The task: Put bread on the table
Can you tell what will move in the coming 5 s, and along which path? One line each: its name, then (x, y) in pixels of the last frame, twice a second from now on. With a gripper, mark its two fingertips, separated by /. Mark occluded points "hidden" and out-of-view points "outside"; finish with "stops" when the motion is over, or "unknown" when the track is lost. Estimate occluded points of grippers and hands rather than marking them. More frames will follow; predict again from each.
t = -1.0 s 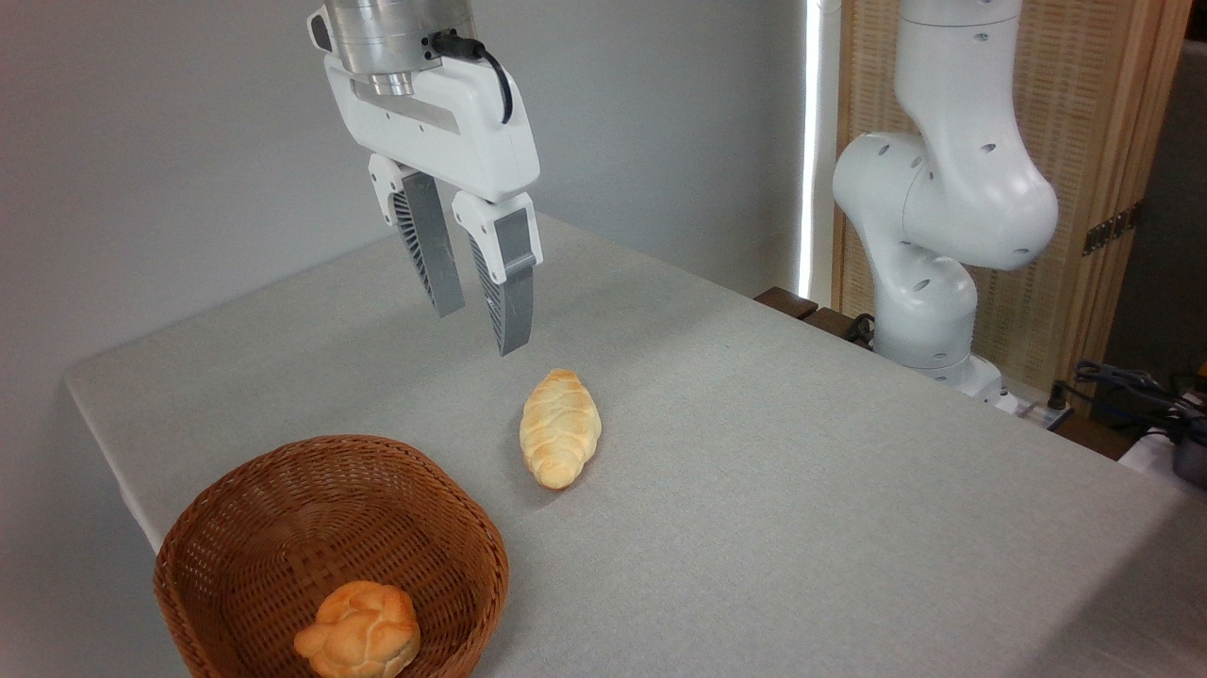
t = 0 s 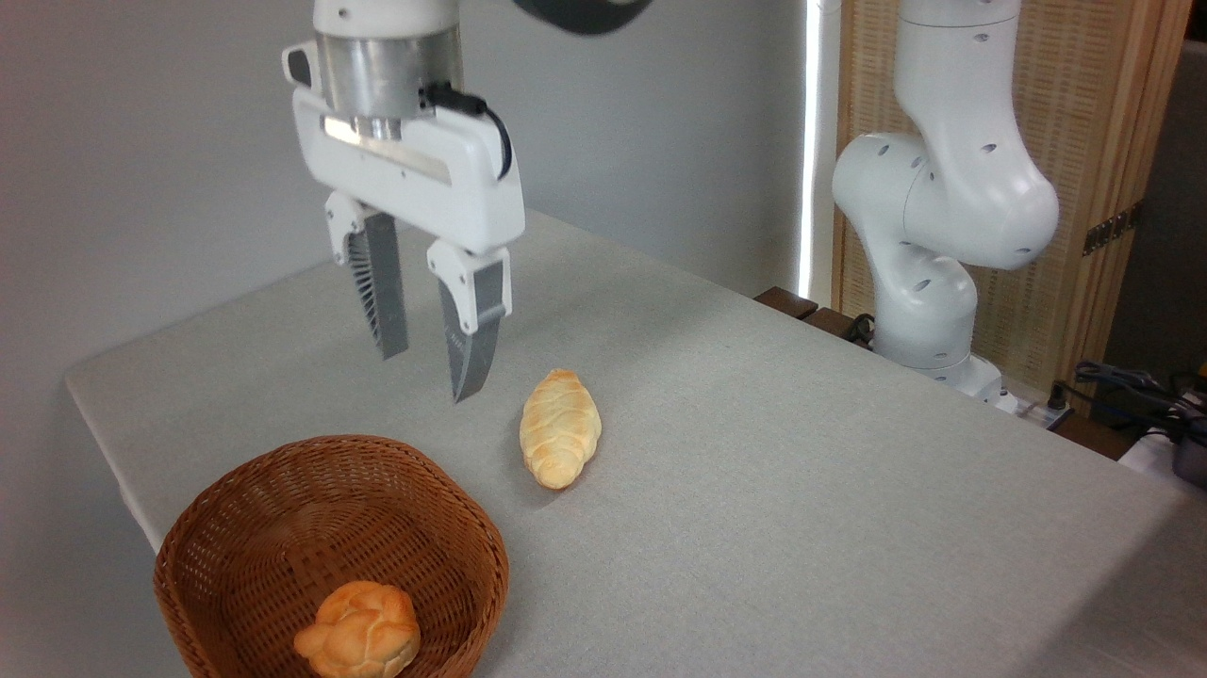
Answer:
round knotted bread roll: (360, 633) (360, 633) (360, 636) (336, 612) (327, 611) (331, 616) (334, 617) (343, 539) (402, 470) (492, 440) (581, 411)
white gripper with gray fingers: (394, 354)/(468, 397) (322, 492)/(391, 542) (327, 589)/(383, 637) (329, 617)/(382, 666) (333, 623)/(376, 667) (323, 611)/(360, 652) (324, 608)/(346, 634) (334, 533)/(353, 549) (390, 463)/(419, 485) (478, 432)/(518, 465) (566, 401)/(617, 444)

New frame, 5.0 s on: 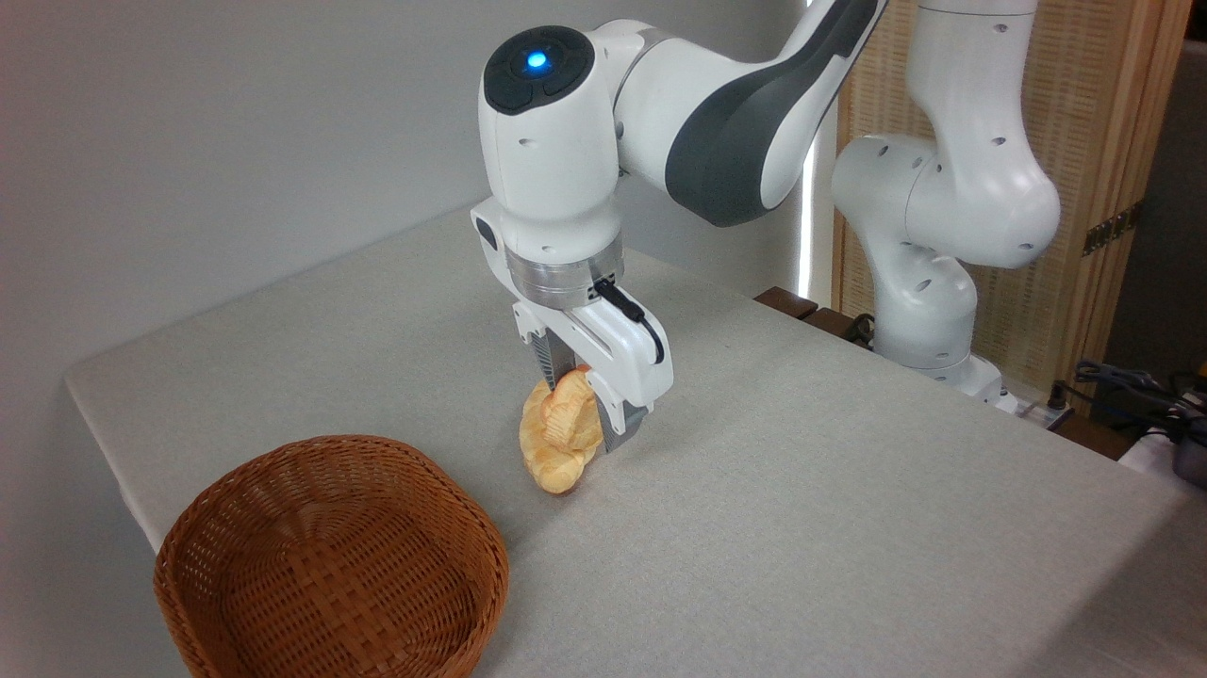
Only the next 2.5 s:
round knotted bread roll: (581, 411) (624, 406) (666, 400) (692, 397) stops
white gripper with gray fingers: (566, 401)/(617, 444) (532, 376)/(588, 426) (498, 350)/(559, 408) (471, 331)/(535, 390) (457, 322)/(520, 373) (443, 313)/(505, 356)

